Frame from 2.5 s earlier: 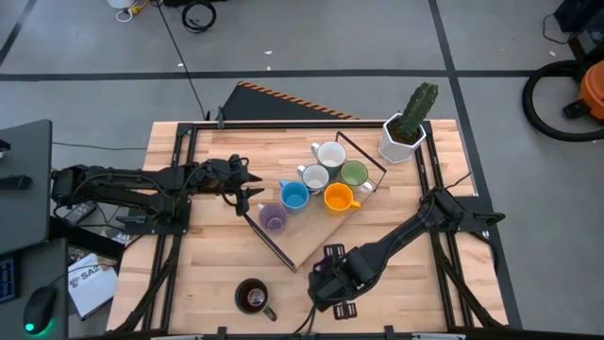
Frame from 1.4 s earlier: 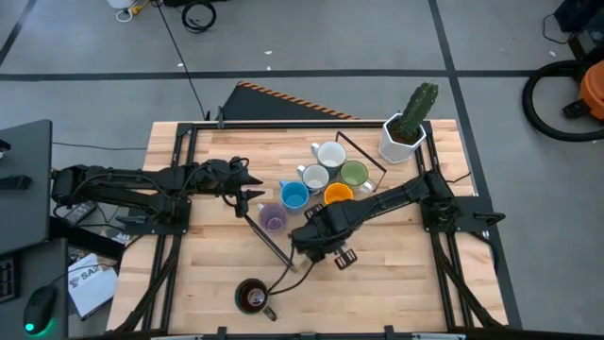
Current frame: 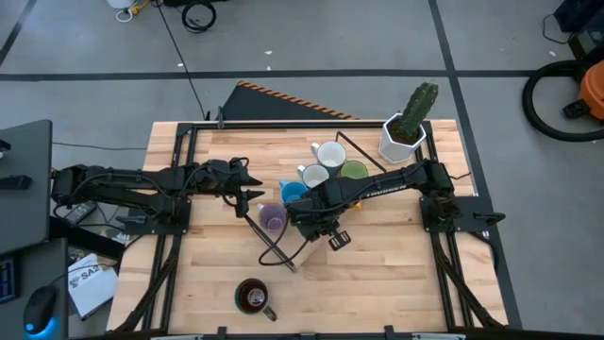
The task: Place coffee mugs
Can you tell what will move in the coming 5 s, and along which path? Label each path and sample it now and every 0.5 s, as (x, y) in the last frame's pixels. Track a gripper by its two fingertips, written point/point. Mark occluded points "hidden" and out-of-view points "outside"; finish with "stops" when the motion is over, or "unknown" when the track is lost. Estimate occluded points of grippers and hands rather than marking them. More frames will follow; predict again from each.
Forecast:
robot's left gripper: (263, 184)/(265, 192) (263, 184)/(265, 192) (263, 184)/(265, 192) (263, 184)/(265, 192) (263, 184)/(265, 192) (263, 184)/(265, 192) (263, 184)/(265, 192) (262, 183)/(263, 192) (251, 195)/(249, 206) (243, 239)/(240, 250) (233, 276)/(229, 287)
robot's right gripper: (322, 228)/(321, 226) (323, 230)/(322, 228) (323, 230)/(322, 229) (323, 230)/(322, 228) (325, 229)/(323, 225) (325, 229)/(322, 223) (322, 229)/(317, 216) (314, 235)/(309, 220) (314, 253)/(313, 236) (319, 250)/(321, 233) (320, 248)/(322, 232)

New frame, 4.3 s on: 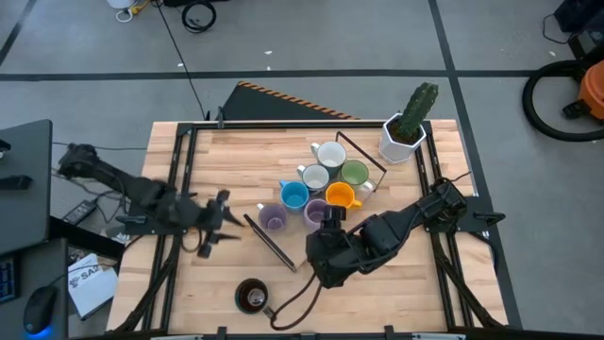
dark teal mug with brown interior: (253, 297) (253, 297) (253, 297) (253, 297) (253, 297) (257, 301) (276, 310) (306, 303) (316, 261) (312, 236) (304, 234)
robot's left gripper: (246, 224)/(243, 235) (237, 257)/(234, 268) (232, 290)/(227, 300) (238, 298)/(229, 302) (243, 299)/(234, 302) (242, 302)/(239, 302) (260, 307)/(258, 307) (287, 317)/(285, 316) (300, 266)/(298, 267) (295, 239)/(293, 239) (288, 239)/(285, 240)
robot's right gripper: (314, 252)/(316, 235) (319, 248)/(321, 232) (319, 247)/(321, 230) (319, 247)/(321, 230) (318, 247)/(320, 230) (318, 247)/(320, 231) (327, 245)/(330, 228) (335, 249)/(337, 231) (337, 243)/(340, 226) (339, 243)/(341, 226) (340, 236)/(343, 220)

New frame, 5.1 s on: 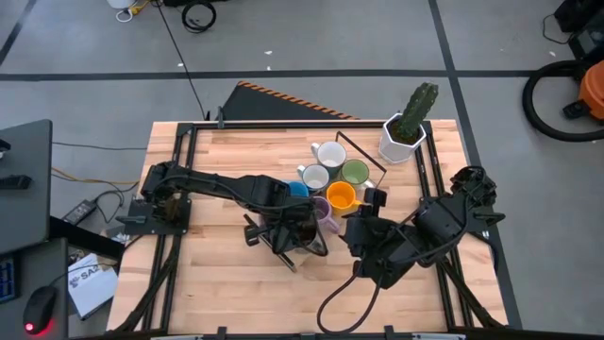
robot's left gripper: (288, 240)/(286, 241) (287, 243)/(284, 244) (288, 242)/(285, 243) (290, 242)/(284, 244) (289, 239)/(283, 242) (291, 232)/(281, 237) (276, 226)/(269, 234) (249, 235)/(246, 240) (253, 230)/(250, 236) (251, 219)/(250, 225) (244, 215)/(244, 219)
robot's right gripper: (340, 236)/(343, 220) (338, 235)/(341, 219) (337, 236)/(340, 219) (337, 236)/(339, 220) (333, 235)/(336, 218) (335, 234)/(338, 218) (335, 223)/(337, 211) (326, 212)/(328, 203) (338, 194)/(339, 187) (358, 179)/(359, 173) (366, 173)/(366, 168)

